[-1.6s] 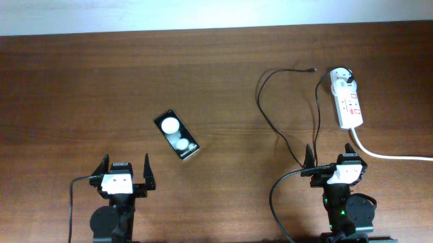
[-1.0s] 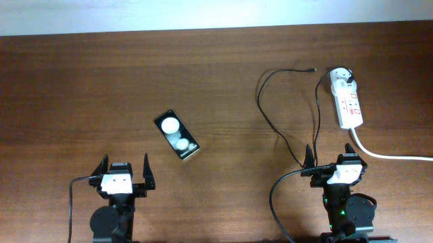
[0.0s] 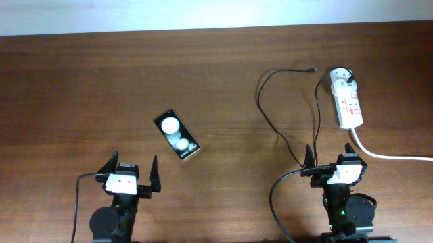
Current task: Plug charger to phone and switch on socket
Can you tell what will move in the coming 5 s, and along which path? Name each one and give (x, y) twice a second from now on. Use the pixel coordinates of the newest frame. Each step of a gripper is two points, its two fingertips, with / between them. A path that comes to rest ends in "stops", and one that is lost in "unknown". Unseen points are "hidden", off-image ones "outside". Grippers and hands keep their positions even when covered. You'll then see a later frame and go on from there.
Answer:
black smartphone: (177, 134) (177, 134) (177, 134) (177, 134) (177, 134) (177, 134) (177, 134) (169, 134) (143, 146) (153, 154) (195, 149)
robot's left gripper: (118, 153)/(154, 156) (111, 138)/(149, 141) (148, 144)/(178, 149) (145, 124)/(176, 110) (164, 139)/(190, 123) (165, 144)/(188, 126) (169, 141)/(186, 127) (163, 131)/(183, 119) (112, 134)/(138, 116) (144, 157)/(164, 140) (201, 155)/(214, 139)

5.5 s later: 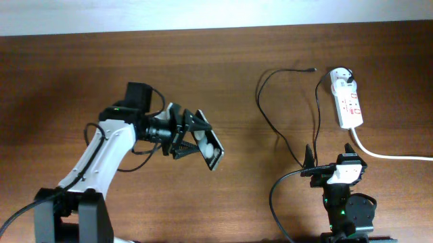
black smartphone: (207, 140) (208, 137) (208, 134) (208, 134) (206, 141) (222, 122) (237, 127) (236, 126) (237, 128) (231, 136) (224, 133)
robot's left gripper: (201, 147)/(210, 128) (204, 142)/(207, 121) (204, 141)/(207, 120) (204, 141)/(207, 121) (196, 147)/(210, 132) (215, 130)/(224, 110) (229, 138)/(239, 118) (227, 139)/(243, 114) (144, 164)/(165, 154) (187, 147)/(189, 128) (210, 131)/(207, 111)
robot's right gripper: (308, 145)/(345, 144) (308, 145)/(345, 144) (308, 145)/(345, 144) (308, 145)/(345, 144) (276, 164)/(289, 156) (256, 146)/(270, 143) (227, 136)/(237, 134) (234, 136)/(236, 136) (240, 135)/(241, 135) (228, 139)/(228, 139) (221, 138)/(221, 138)

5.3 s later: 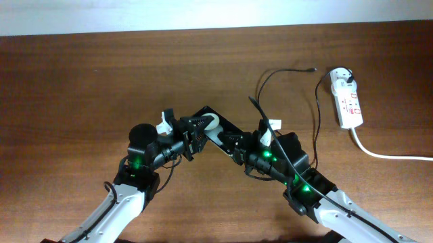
black smartphone: (221, 131) (219, 131) (206, 153) (204, 155) (204, 157) (203, 159) (203, 165) (217, 146) (226, 125) (226, 120) (225, 121)
black charger cable: (298, 112) (298, 112) (298, 112) (298, 112) (301, 122) (306, 133) (310, 140) (308, 150) (305, 160) (304, 164) (304, 164)
robot's left gripper: (213, 127)/(212, 117) (212, 123)/(212, 122) (200, 145)/(200, 145) (197, 148)/(197, 147) (197, 150)/(197, 150) (197, 150)/(197, 150) (197, 153)/(197, 152) (212, 139)/(213, 138) (226, 113)/(226, 113) stops
robot's right gripper: (219, 136)/(219, 136) (218, 132)/(219, 135) (239, 133)/(266, 140) (274, 68)/(295, 86) (266, 77)/(266, 77) (246, 135)/(273, 134) (270, 116)/(273, 117) (273, 132)/(274, 132) (239, 187)/(239, 187) (237, 176)/(238, 176) (233, 175)/(233, 175)

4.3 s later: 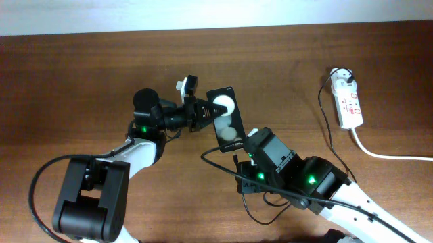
black smartphone: (227, 119) (226, 120) (225, 121) (225, 120) (226, 117) (230, 116) (233, 121) (230, 127) (230, 131) (229, 134) (229, 134)
robot's left gripper: (226, 111)/(226, 111) (225, 112)/(225, 111) (225, 112)/(225, 112) (225, 112)/(225, 112) (228, 116)/(228, 116) (231, 104)/(231, 104) (235, 112)/(236, 112) (227, 117)/(227, 117) (232, 122)/(233, 122) (223, 129)/(242, 123) (214, 123)/(238, 118)
robot's right gripper: (237, 177)/(237, 177) (234, 174)/(234, 174) (232, 174)/(232, 174) (231, 173)/(231, 173) (227, 167)/(239, 166) (238, 162)/(275, 153) (278, 165)/(319, 158) stops

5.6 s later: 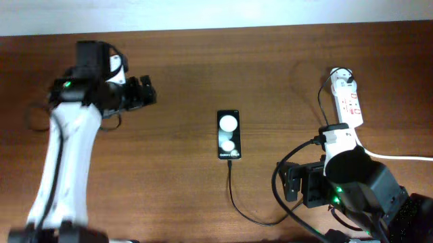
robot's left gripper: (125, 106)/(157, 95) (95, 192)/(138, 190) (90, 199)/(135, 199) (107, 153)/(145, 152) (113, 154)/(149, 154) stops
robot's right gripper: (279, 165)/(320, 158) (279, 165)/(320, 158) (279, 165)/(320, 158) (279, 165)/(320, 158) (279, 165)/(320, 158) (279, 165)/(320, 158) (279, 165)/(320, 158) (276, 123)/(320, 122) (343, 75)/(354, 81) (359, 97)/(359, 97) (356, 91)/(356, 91)

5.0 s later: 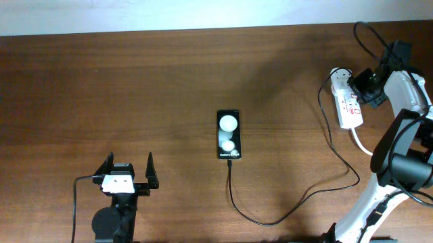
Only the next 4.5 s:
robot's right gripper: (356, 91)/(356, 91) (352, 92)/(352, 92) (357, 115)/(357, 115) (371, 100)/(406, 122) (365, 116)/(402, 138) (331, 182)/(365, 193) (302, 146)/(336, 142) stops

